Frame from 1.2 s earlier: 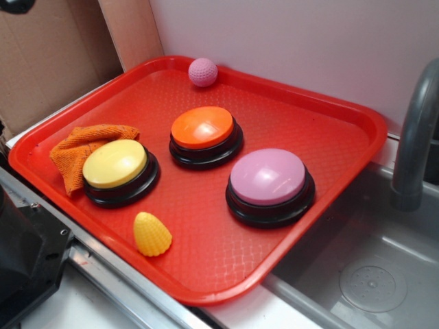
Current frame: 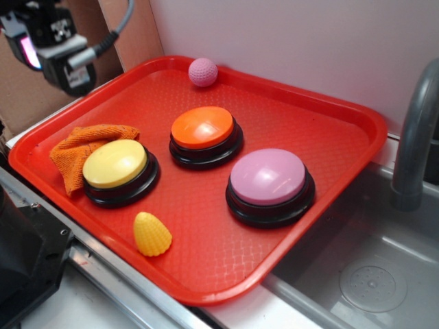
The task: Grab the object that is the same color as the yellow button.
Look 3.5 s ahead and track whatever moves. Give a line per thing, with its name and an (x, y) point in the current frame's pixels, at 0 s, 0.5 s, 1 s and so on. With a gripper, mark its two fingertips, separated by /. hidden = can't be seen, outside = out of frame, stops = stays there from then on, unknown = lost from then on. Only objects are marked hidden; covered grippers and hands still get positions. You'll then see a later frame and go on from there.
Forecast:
yellow toy seashell: (152, 234) (152, 234) (152, 234) (152, 235) (153, 236) (153, 237) (147, 191) (131, 104)
robot's right gripper: (52, 74)/(83, 90) (92, 136)/(128, 158) (118, 176)/(162, 201) (125, 206)/(173, 230) (130, 227)/(178, 251) (139, 239)/(171, 254) (133, 206)/(165, 218) (121, 108)/(149, 115)

